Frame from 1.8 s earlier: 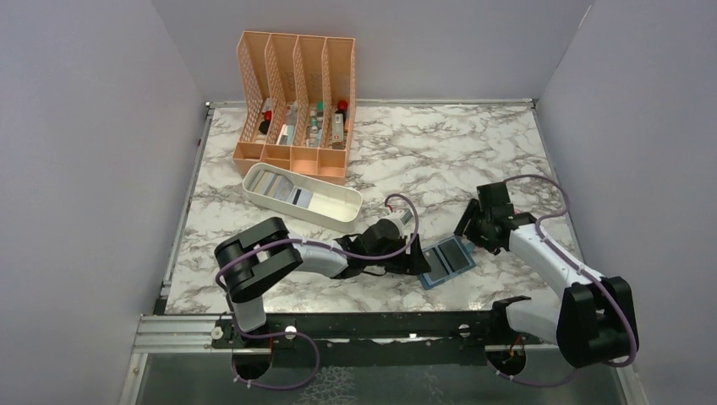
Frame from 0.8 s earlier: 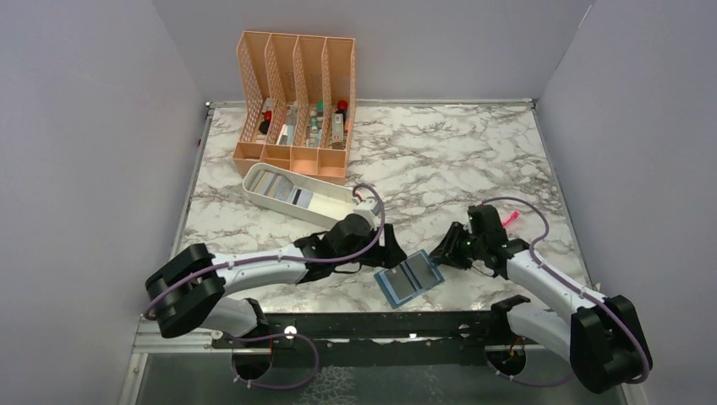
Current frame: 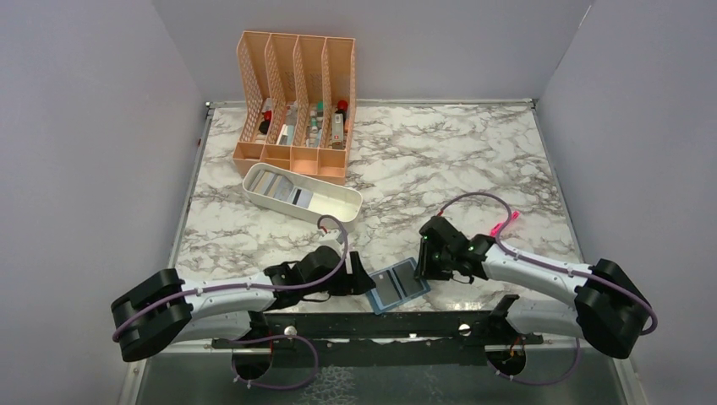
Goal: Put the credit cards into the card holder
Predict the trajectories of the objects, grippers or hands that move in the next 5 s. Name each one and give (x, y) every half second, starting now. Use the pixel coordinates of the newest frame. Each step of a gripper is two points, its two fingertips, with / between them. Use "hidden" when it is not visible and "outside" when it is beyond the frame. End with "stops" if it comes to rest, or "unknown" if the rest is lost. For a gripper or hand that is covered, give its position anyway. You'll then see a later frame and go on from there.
robot's left gripper: (357, 284)/(375, 284) (367, 283)/(384, 282) (393, 263)/(408, 265) (387, 256)/(404, 260) (343, 275)/(343, 275) (374, 281)/(374, 281) (399, 271)/(400, 271) (395, 274)/(397, 275) (397, 273)/(399, 274) stops
robot's right gripper: (416, 274)/(426, 275) (411, 273)/(420, 275) (407, 275)/(415, 277) (414, 273)/(422, 274) (415, 274)/(423, 275) (415, 260)/(425, 262) (428, 250)/(435, 251) (423, 260)/(429, 262) (418, 260)/(424, 261) (412, 265)/(415, 266) (410, 266)/(412, 267)

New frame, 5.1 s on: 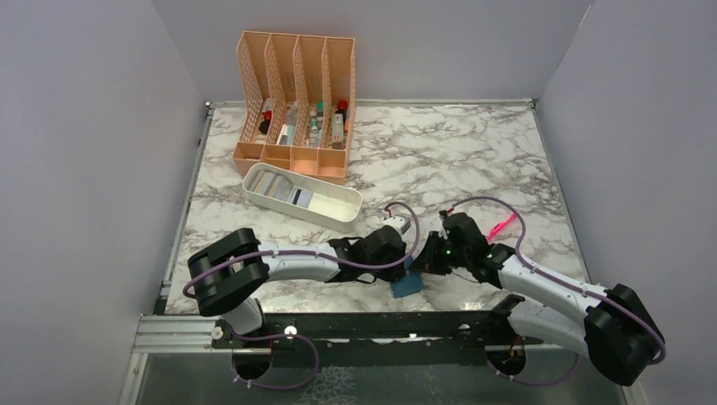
robot's left gripper: (398, 270)/(404, 273) (391, 266)/(403, 271) (395, 265)/(402, 269) (381, 269)/(396, 276) (387, 269)/(403, 275) (394, 268)/(402, 272) stops
robot's right gripper: (411, 267)/(413, 267) (421, 259)/(424, 259) (417, 267)/(419, 268) (421, 266)/(429, 267) (420, 271)/(428, 272) (419, 270)/(423, 270) (424, 267)/(427, 268) (428, 272)/(430, 273) stops

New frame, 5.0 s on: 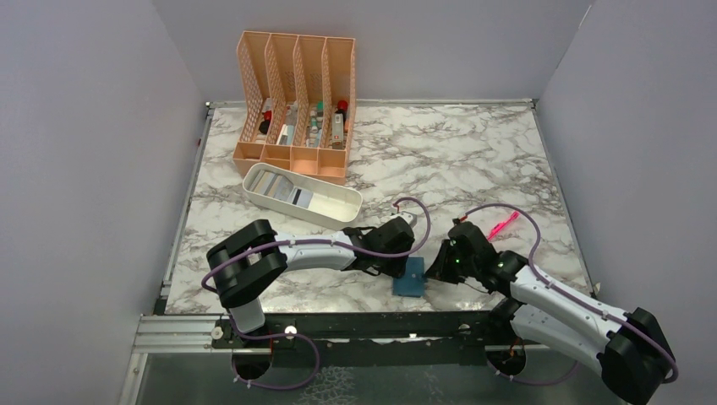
robot's left gripper: (394, 268)/(404, 272) (395, 268)/(403, 272) (395, 268)/(403, 272) (395, 268)/(403, 272) (395, 269)/(403, 272) (395, 269)/(404, 272) (396, 269)/(404, 273) (394, 272)/(402, 275) (384, 255)/(395, 258) (348, 223)/(377, 235) (309, 212)/(336, 223)
robot's right gripper: (426, 274)/(427, 275) (424, 275)/(426, 275) (421, 276)/(423, 277) (417, 275)/(419, 276) (415, 274)/(418, 275) (414, 275)/(416, 275) (415, 274)/(417, 275) (411, 276)/(413, 276) (401, 272)/(404, 273) (400, 236)/(430, 242) (423, 223)/(450, 228)

